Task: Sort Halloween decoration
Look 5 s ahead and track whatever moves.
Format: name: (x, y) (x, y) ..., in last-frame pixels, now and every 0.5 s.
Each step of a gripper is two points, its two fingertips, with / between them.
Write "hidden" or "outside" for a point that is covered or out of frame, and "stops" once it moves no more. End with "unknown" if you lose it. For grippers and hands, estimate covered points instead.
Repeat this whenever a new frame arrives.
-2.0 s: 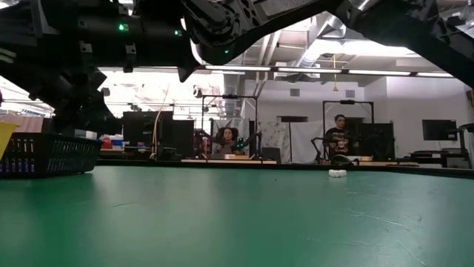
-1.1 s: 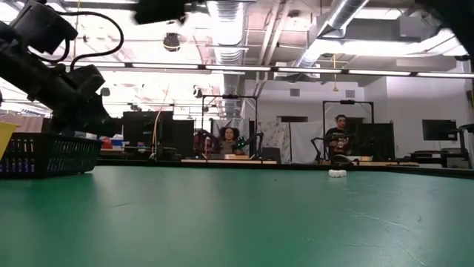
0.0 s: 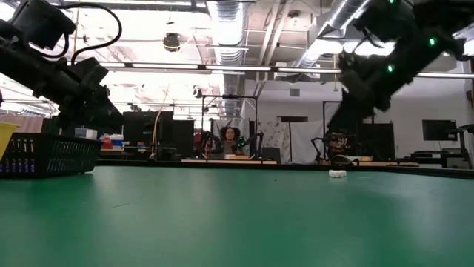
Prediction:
small white decoration: (337, 173) (337, 173) (336, 173) (331, 172) (325, 173) stops
small white decoration: (338, 174) (338, 174) (338, 174) (341, 174) (345, 173) (333, 151) (297, 109) hidden hidden hidden hidden
robot's right gripper: (326, 125)/(331, 126) (333, 157)/(339, 155) (333, 172)/(342, 166) (338, 179)/(349, 174) (342, 179)/(343, 178) (324, 150)/(325, 150) (289, 103)/(289, 104) (213, 78)/(214, 79) (106, 53)/(107, 55) outside outside

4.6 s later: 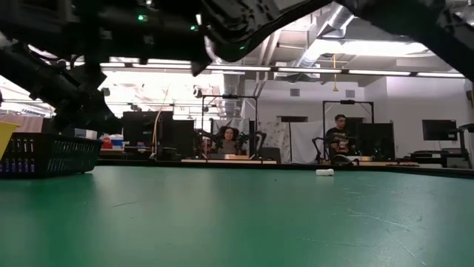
robot's right gripper: outside outside outside outside outside outside outside/(333, 2) (334, 84)/(335, 85) (325, 115)/(330, 117) (322, 134)/(328, 134) (314, 160)/(321, 158)

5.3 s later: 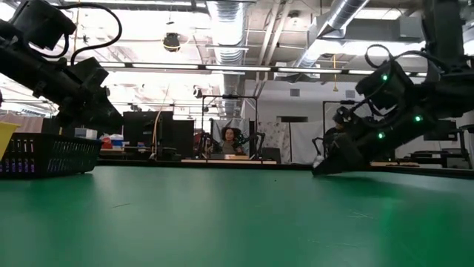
small white decoration: (321, 165) (314, 170) (309, 171) (304, 171) (294, 169) (258, 151) (207, 116) hidden hidden hidden hidden
robot's right gripper: (314, 175)/(321, 173) (316, 190)/(322, 188) (309, 183)/(314, 182) (303, 183)/(307, 182) (303, 186)/(304, 185) (261, 157)/(262, 158) (191, 102)/(192, 103) (102, 40)/(104, 42) outside outside outside

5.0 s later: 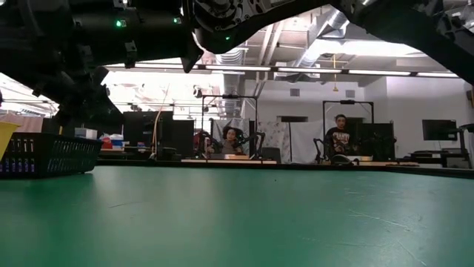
robot's left gripper: (120, 123)/(124, 119) (126, 116)/(130, 111) (132, 103)/(136, 96) (137, 64)/(138, 55) (118, 48)/(118, 38) (126, 77)/(125, 68) (124, 76)/(121, 67) (107, 66)/(96, 55) (117, 74)/(109, 64) stops
robot's right gripper: outside outside outside outside outside (387, 23)/(378, 35) (379, 65)/(372, 74) (391, 60)/(380, 68) (377, 77)/(370, 83) (368, 85)/(364, 90) (377, 81)/(366, 87)

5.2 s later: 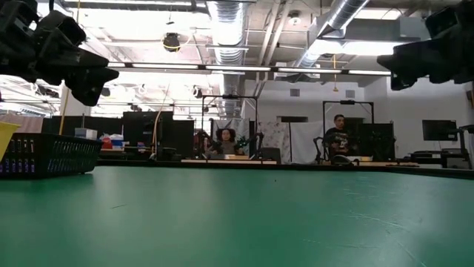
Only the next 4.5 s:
robot's right gripper: (385, 63)/(371, 71) (378, 30)/(368, 39) (374, 63)/(365, 71) (368, 75)/(362, 79) stops

